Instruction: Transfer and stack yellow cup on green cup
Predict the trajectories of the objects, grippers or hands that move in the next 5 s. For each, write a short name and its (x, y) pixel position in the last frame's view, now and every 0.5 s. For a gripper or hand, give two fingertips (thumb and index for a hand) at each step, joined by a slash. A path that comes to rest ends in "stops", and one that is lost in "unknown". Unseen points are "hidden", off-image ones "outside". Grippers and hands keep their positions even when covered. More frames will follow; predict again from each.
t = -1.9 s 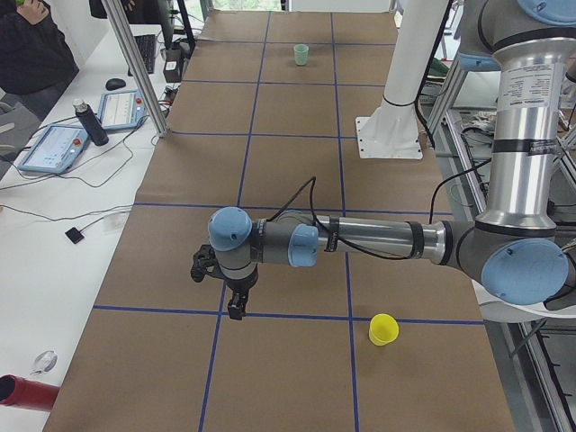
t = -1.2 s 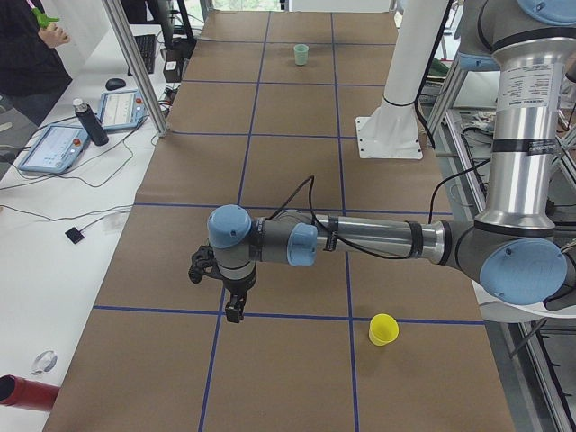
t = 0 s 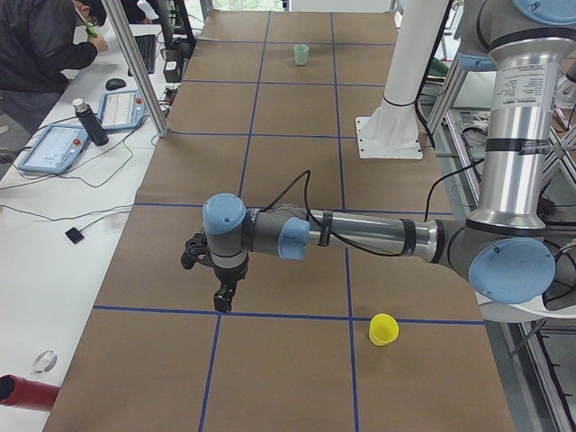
bystander's hand: (96, 35)/(104, 41) (85, 54)/(92, 59) (73, 73)/(79, 78) (61, 87)/(66, 92) (48, 90)/(53, 96) (40, 92)/(43, 100) (52, 92)/(56, 99) (58, 91)/(63, 96) stops
robot's left gripper: (210, 295)/(225, 270) (200, 261)/(209, 239) (237, 249)/(236, 227) (285, 248)/(269, 231) (322, 247)/(297, 239) (352, 252)/(324, 252) (357, 264)/(329, 268) (372, 269)/(345, 278) (385, 285)/(358, 296) (389, 307)/(362, 318) (390, 311)/(362, 322)

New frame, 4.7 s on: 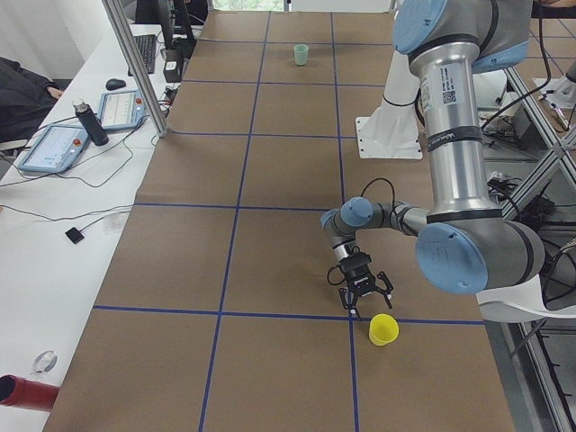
yellow cup: (383, 329) (383, 330) (383, 331) (383, 331) (383, 331) (384, 331) (386, 331) (385, 334) (369, 337) (353, 340) (317, 312)
robot's left gripper: (390, 309)/(362, 320) (390, 313)/(362, 325) (389, 319)/(362, 331) (391, 325)/(363, 337) (394, 324)/(368, 337) (398, 328)/(372, 341) (403, 333)/(378, 347) (405, 341)/(385, 352) (415, 356)/(393, 368) (382, 355)/(357, 363) (316, 334)/(292, 334)

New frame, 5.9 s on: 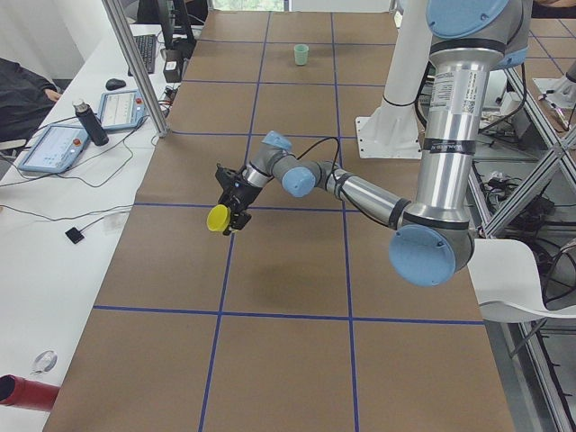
yellow cup: (220, 219) (231, 185) (242, 152) (253, 126) (263, 115) (273, 112) (279, 109) (284, 105) (293, 101) (298, 97) (299, 95)
robot's left gripper: (226, 237)/(218, 223) (223, 186)/(221, 171) (235, 156)/(243, 144) (244, 135)/(256, 125) (262, 119)/(275, 110) (270, 122)/(283, 113) (275, 122)/(289, 113) (279, 116)/(293, 108) (290, 106)/(304, 98) (292, 101)/(306, 93) (292, 98)/(306, 91)
robot's right gripper: (284, 0)/outside (284, 2)/outside (282, 3)/outside (274, 5)/(270, 0) (269, 13)/(264, 9) (261, 40)/(259, 36) (265, 64)/(264, 61) (273, 80)/(272, 78) (279, 82)/(277, 81) (282, 83)/(280, 82) (286, 84)/(284, 84)

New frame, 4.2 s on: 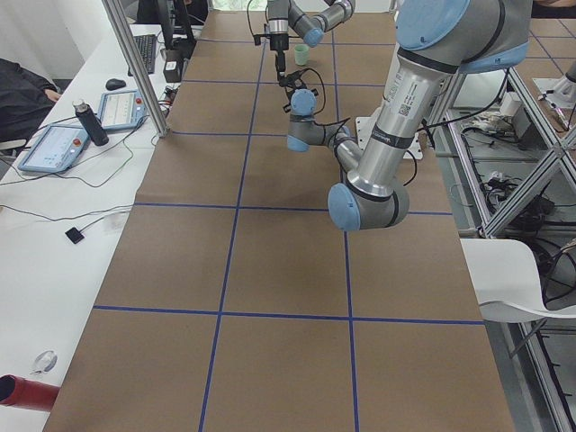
robot's left gripper: (292, 104)/(306, 97) (292, 100)/(306, 92) (292, 97)/(306, 89) (293, 95)/(306, 87) stops
robot's right gripper: (280, 82)/(278, 81) (283, 83)/(282, 83) (287, 86)/(285, 85) (291, 88)/(290, 87) (295, 87)/(293, 87) stops

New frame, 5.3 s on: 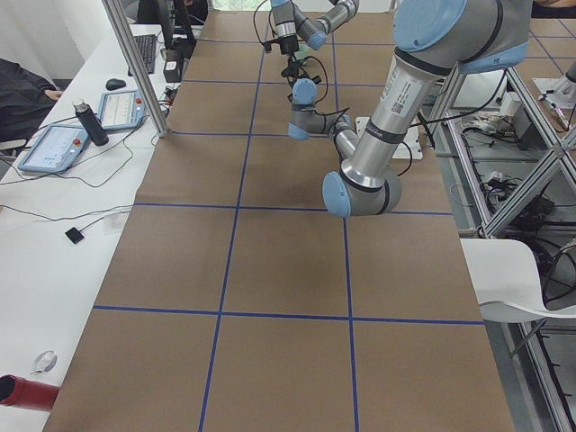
yellow cup: (301, 89) (301, 88) (301, 86) (295, 79) (284, 71) (273, 56) (262, 41) (273, 37) (285, 33) (293, 29) (296, 30)
robot's left gripper: (296, 93)/(313, 82) (296, 93)/(313, 80) (295, 92)/(312, 80) (295, 92)/(312, 79) (288, 96)/(304, 82) (261, 116)/(276, 100) (232, 138)/(245, 121) (213, 160)/(224, 141) (207, 172)/(215, 154) (205, 174)/(214, 156) (206, 180)/(214, 161)
robot's right gripper: (295, 86)/(295, 86) (296, 85)/(296, 85) (299, 83)/(299, 83) (298, 82)/(298, 82) (283, 69)/(283, 69) (261, 49)/(261, 49) (254, 32)/(254, 32) (269, 30)/(269, 30) (283, 23)/(283, 23) (291, 21)/(291, 21) (290, 25)/(290, 25)

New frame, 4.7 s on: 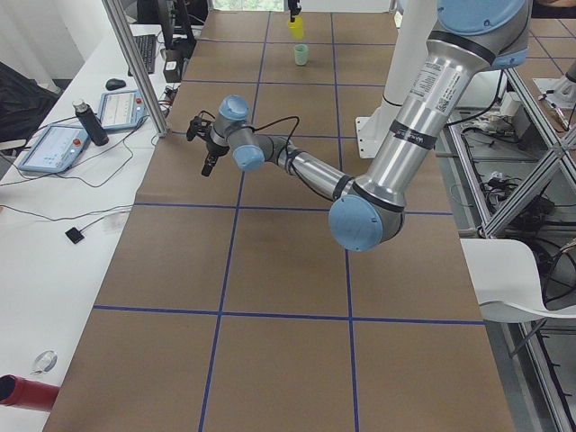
yellow cup: (296, 28) (296, 31) (295, 34) (296, 36) (298, 38) (298, 40) (299, 41) (300, 48) stops
robot's left gripper: (205, 175)/(214, 156) (208, 186)/(216, 168) (210, 197)/(219, 179) (210, 198)/(219, 180) (209, 198)/(218, 181) (209, 199)/(218, 181) (209, 199)/(218, 181) (209, 199)/(218, 181) (202, 204)/(212, 186) (179, 229)/(196, 211) (183, 276)/(201, 252)
robot's right gripper: (291, 23)/(291, 22) (290, 26)/(289, 25) (290, 28)/(290, 28) (292, 31)/(291, 31) (293, 34)/(292, 34) (293, 35)/(293, 35) (293, 36)/(293, 36) (295, 38)/(292, 34) (296, 36)/(290, 29) (290, 30)/(285, 21) (285, 21)/(281, 13)

